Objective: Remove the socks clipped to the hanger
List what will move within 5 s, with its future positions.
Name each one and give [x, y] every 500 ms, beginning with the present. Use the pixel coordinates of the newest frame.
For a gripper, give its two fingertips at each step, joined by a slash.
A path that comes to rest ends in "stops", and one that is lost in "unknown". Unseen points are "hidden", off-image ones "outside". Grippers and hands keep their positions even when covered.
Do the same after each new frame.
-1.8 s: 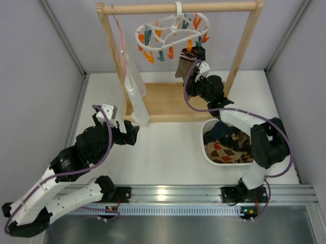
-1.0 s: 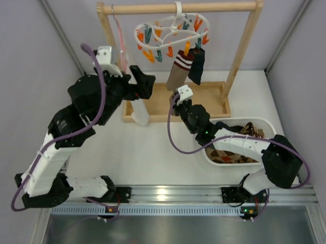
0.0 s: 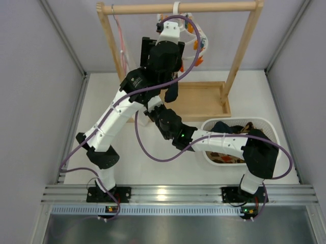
brown sock with striped cuff: hidden [158, 83] [157, 85] [158, 91] [176, 132] [214, 134] [234, 142] [235, 147] stops
dark navy sock: [173, 85] [181, 85] [179, 83] [183, 86] [185, 83] [187, 82] [187, 82] [183, 82] stops
robot's left gripper: [149, 53]/[170, 55] [151, 50]/[169, 52] [157, 52]/[171, 54] [163, 51]/[169, 53] [158, 56]/[173, 59] [133, 71]/[156, 71] [114, 97]/[136, 96] [108, 106]/[129, 106] [106, 109]/[127, 109] [103, 117]/[123, 116] [101, 119]/[122, 117]
robot's right gripper: [150, 101]/[150, 101] [149, 102]/[150, 102] [149, 103]/[149, 103] [149, 105]/[149, 105] [174, 118]/[174, 118] [223, 120]/[223, 120] [241, 125]/[241, 125] [232, 142]/[234, 143] [232, 124]/[247, 129] [204, 104]/[219, 103] [175, 97]/[191, 94]

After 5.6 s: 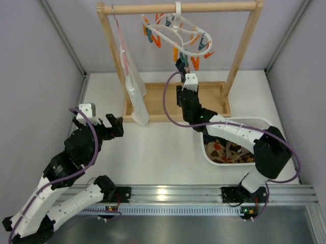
dark navy sock: [183, 80] [186, 81] [186, 87] [185, 93] [183, 96] [182, 96] [186, 104] [201, 125] [217, 131] [228, 134] [227, 136]
robot's left gripper: [101, 119]/[122, 117] [111, 104]/[131, 102] [148, 66]/[169, 65] [170, 60]/[189, 61] [174, 57]/[190, 60] [177, 58]/[190, 60] [183, 57]/[188, 58] [177, 59]/[192, 61] [149, 79]/[168, 79] [132, 98]/[151, 99] [127, 105]/[145, 106]
robot's right gripper: [182, 93]/[189, 92] [188, 92]/[188, 92] [180, 99]/[180, 99] [177, 103]/[177, 103] [175, 107]/[176, 107] [176, 108]/[176, 107] [178, 111]/[178, 111] [198, 121]/[198, 121] [220, 129]/[221, 129] [220, 140]/[220, 140] [219, 131]/[228, 134]

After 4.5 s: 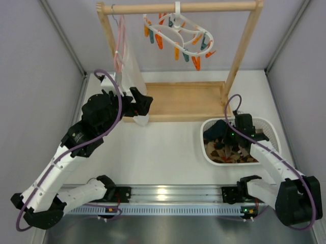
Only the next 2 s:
robot's left gripper: [133, 98]/[152, 98] [127, 105]/[146, 106] [116, 115]/[136, 117] [100, 126]/[120, 122] [89, 132]/[109, 126]
robot's right gripper: [220, 140]/[220, 140] [219, 132]/[227, 134] [223, 124]/[240, 127] [241, 117]/[264, 116] [251, 128]/[277, 127]

